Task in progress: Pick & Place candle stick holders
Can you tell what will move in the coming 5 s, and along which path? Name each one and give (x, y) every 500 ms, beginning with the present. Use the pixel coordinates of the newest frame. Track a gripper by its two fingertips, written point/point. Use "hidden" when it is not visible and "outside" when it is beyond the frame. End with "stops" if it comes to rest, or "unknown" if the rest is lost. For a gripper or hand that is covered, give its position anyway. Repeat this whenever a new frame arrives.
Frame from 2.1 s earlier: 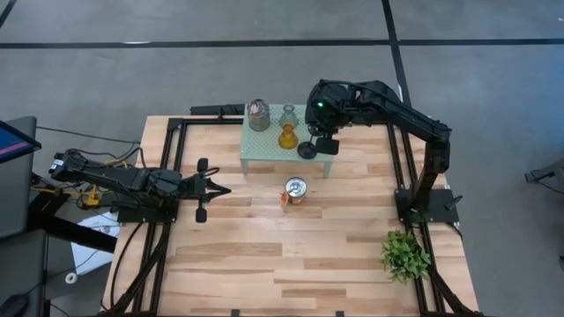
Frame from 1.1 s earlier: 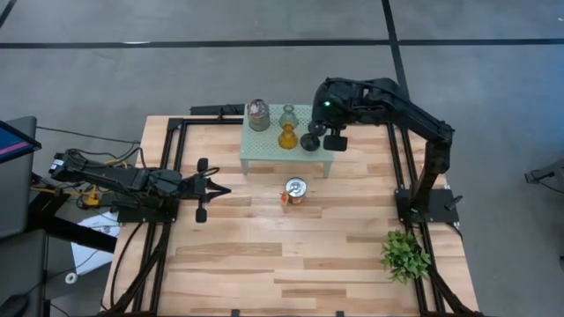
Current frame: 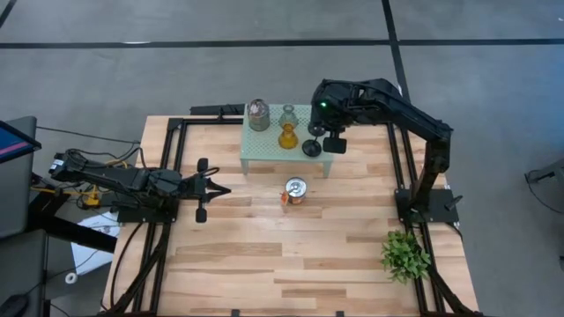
robot's left gripper: (231, 191)/(231, 191) (231, 191)/(231, 191) (231, 191)/(231, 191) (231, 191)/(231, 191) (231, 191)/(231, 191) (231, 191)/(231, 191) (231, 191)/(231, 191) (231, 191)/(231, 191) (231, 191)/(231, 191) (232, 196)/(232, 197) (240, 200)/(240, 200)
robot's right gripper: (325, 122)/(325, 122) (324, 124)/(324, 124) (324, 122)/(324, 121) (319, 125)/(320, 120) (317, 129)/(318, 124) (317, 128)/(318, 123) (320, 128)/(321, 118) (325, 153)/(325, 146) (349, 175)/(349, 175) (335, 190)/(335, 190) (329, 191)/(329, 191)

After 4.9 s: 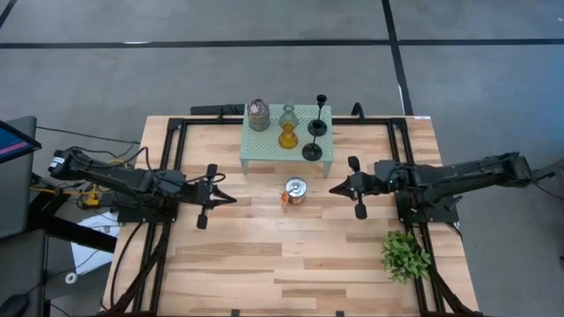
robot's left gripper: (237, 201)/(236, 201) (259, 184)/(259, 185) (274, 173)/(274, 173) (278, 185)/(278, 185) (287, 189)/(287, 189) (284, 179)/(288, 183) (280, 182)/(283, 183) (283, 189)/(288, 192) (290, 180)/(296, 182) stops
robot's right gripper: (329, 191)/(329, 191) (331, 188)/(331, 188) (336, 187)/(336, 187) (336, 193)/(336, 193) (338, 195)/(338, 195) (340, 200)/(340, 200) stops

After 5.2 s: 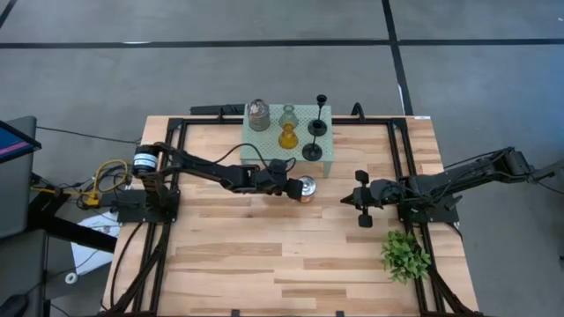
orange candle jar with silver lid: (306, 189) (308, 198) (296, 186) (285, 174) (274, 161) (267, 147) (263, 139) stops
robot's left gripper: (295, 184)/(300, 186) (298, 188)/(299, 188) (299, 189)/(299, 189) (279, 174)/(279, 174) (259, 146)/(259, 146) (246, 130)/(246, 130) (263, 123)/(263, 123) (261, 123)/(261, 123) (258, 128)/(259, 128) (256, 126)/(259, 128) (247, 119)/(251, 120)
robot's right gripper: (341, 201)/(341, 201) (341, 201)/(341, 201) (341, 201)/(341, 201) (341, 201)/(341, 201) (340, 198)/(340, 198) (335, 187)/(335, 187) stops

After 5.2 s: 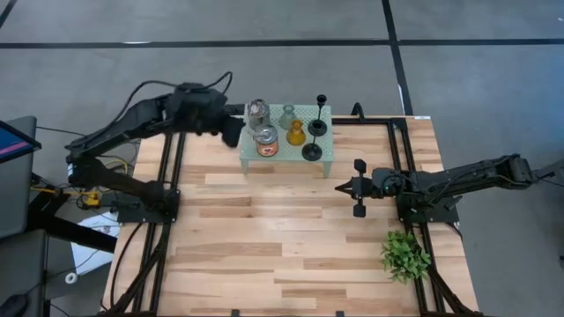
robot's left gripper: (243, 121)/(246, 124) (239, 161)/(239, 161) (225, 184)/(225, 184) (216, 182)/(216, 182) (222, 173)/(222, 173) (199, 172)/(199, 172) (210, 178)/(210, 178) (222, 184)/(222, 184) (226, 186)/(226, 186) (228, 188)/(228, 189) (229, 191)/(229, 192)
robot's right gripper: (335, 188)/(335, 188) (332, 190)/(332, 190) (340, 184)/(340, 184) (382, 182)/(382, 182) (367, 184)/(367, 184) (386, 177)/(386, 177) (371, 181)/(371, 181) (356, 189)/(356, 189) stops

